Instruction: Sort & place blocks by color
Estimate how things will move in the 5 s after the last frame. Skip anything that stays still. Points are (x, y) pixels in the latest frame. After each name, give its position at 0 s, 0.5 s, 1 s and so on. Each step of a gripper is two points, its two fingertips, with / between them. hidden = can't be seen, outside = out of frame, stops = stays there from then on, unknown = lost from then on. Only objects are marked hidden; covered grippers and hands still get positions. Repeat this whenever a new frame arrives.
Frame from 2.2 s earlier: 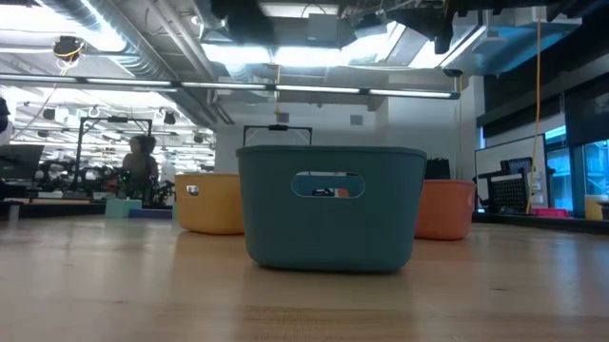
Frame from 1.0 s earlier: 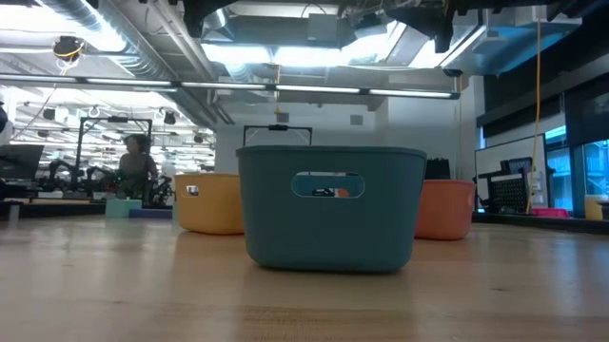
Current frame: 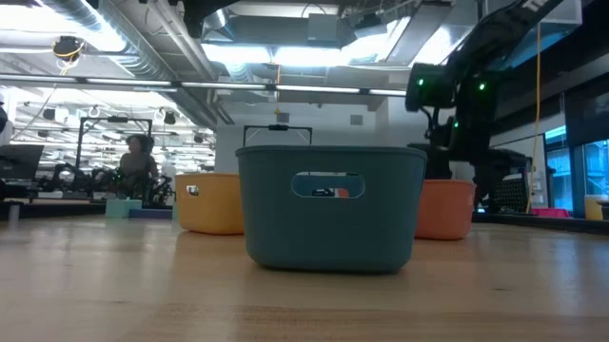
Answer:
purple block: hidden hidden hidden hidden (466, 155) (433, 71) (402, 26) (387, 43) (372, 60) (345, 136) (334, 172)
robot's right gripper: (438, 205)/(472, 205) (444, 220)/(467, 219) (449, 219)/(464, 219) (456, 229)/(470, 229) (478, 197)/(483, 196) (433, 72)/(435, 76) outside outside (400, 62)/(397, 70) (380, 155)/(378, 163) (356, 182)/(356, 190)

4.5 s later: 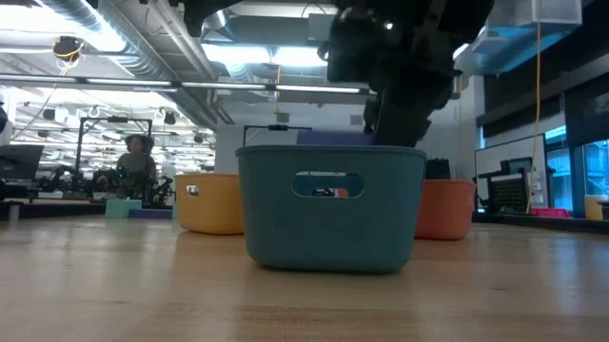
purple block: (343, 143) (334, 175) (330, 186) hidden hidden hidden hidden hidden hidden hidden hidden
robot's left gripper: outside outside outside outside outside outside outside (221, 76)/(231, 67) (162, 166)/(169, 162) (170, 195)/(158, 192) (169, 208)/(158, 206)
robot's right gripper: (380, 160)/(378, 168) (356, 182)/(356, 189) (355, 184)/(354, 191) (358, 142)/(351, 171) (418, 70)/(412, 103) outside/(388, 13) outside/(387, 11) outside/(387, 11) outside/(387, 17) outside/(387, 21) outside/(387, 22)

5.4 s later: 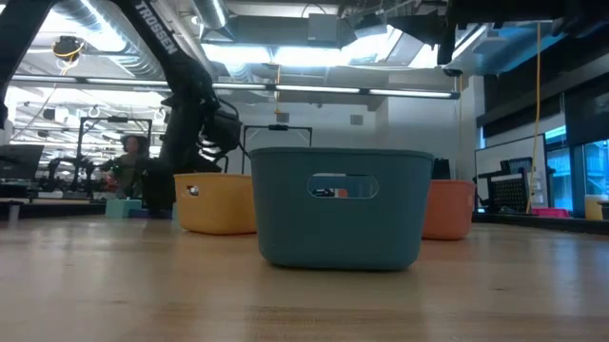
purple block: (151, 214) (151, 214) (150, 200) (196, 119) (247, 38) (264, 13) (288, 11) (334, 46) (351, 102) hidden hidden
robot's left gripper: (162, 218)/(150, 219) (158, 219)/(151, 220) (162, 199)/(158, 199) (206, 124)/(207, 124) (255, 18)/(257, 11) (265, 12)/(267, 1) (275, 8)/outside (362, 25)/(362, 10) (363, 139)/(359, 134) (351, 167)/(343, 166) (350, 163)/(344, 159)
robot's right gripper: outside/(387, 22) outside/(387, 22) outside/(387, 22) outside/(387, 23) outside/(387, 23) outside/(387, 22) outside/(387, 22) outside/(387, 23) (386, 8)/(389, 37) stops

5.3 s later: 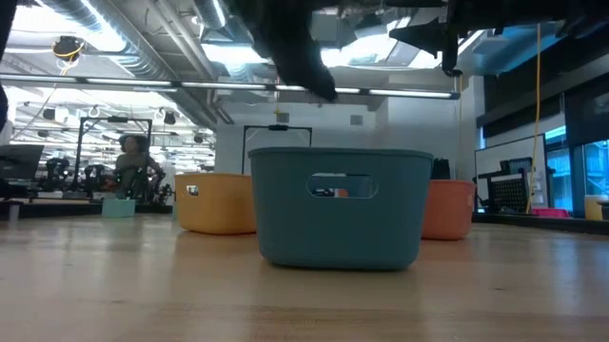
purple block: hidden hidden hidden hidden hidden hidden hidden hidden hidden (460, 138) (421, 37)
robot's left gripper: (333, 97)/(331, 87) (293, 1)/outside (249, 6)/outside (249, 5)/outside (249, 8)/outside (249, 8)/outside (250, 11)/outside (250, 11)/outside (248, 3)/outside (248, 6)/outside outside
robot's right gripper: (386, 4)/(389, 33) (386, 2)/(389, 31) outside/(386, 21) outside/(387, 26) (408, 122)/(429, 130) (431, 197)/(444, 197) (441, 220)/(443, 216) (445, 226)/(445, 223) (449, 209)/(450, 207) (462, 154)/(466, 159) (413, 25)/(411, 40)

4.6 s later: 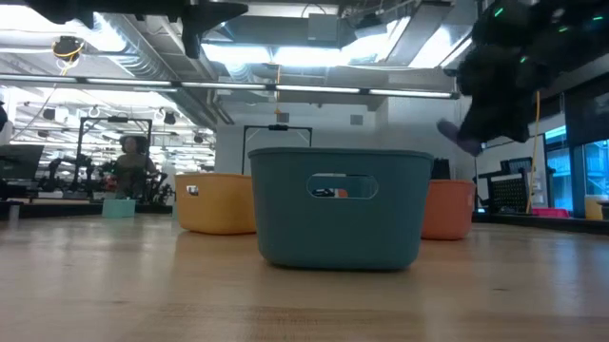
purple block: (460, 138) (411, 11) (408, 17) (386, 27) (351, 73) (329, 154) hidden hidden hidden hidden hidden
robot's right gripper: (459, 140)/(463, 147) (411, 9)/(408, 24) (410, 9)/(407, 24) (384, 32)/(380, 50) (351, 51)/(350, 75) (349, 166)/(351, 179) (351, 170)/(351, 193) (431, 93)/(413, 118) (454, 38)/(444, 78) outside outside/(409, 5)

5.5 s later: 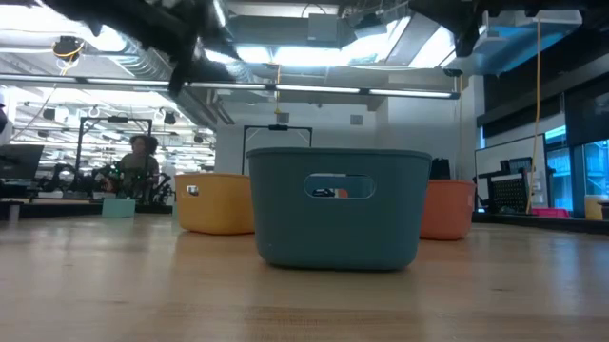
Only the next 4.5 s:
green block: (181, 212) (181, 212) (181, 212) (181, 212) hidden hidden hidden hidden (338, 34) hidden
robot's left gripper: (238, 79)/(246, 62) (182, 180)/(206, 175) (176, 194)/(202, 192) (170, 215)/(198, 215) (174, 217)/(192, 217) (224, 148)/(233, 142) outside outside (330, 45)/(334, 30) (398, 167)/(407, 160)

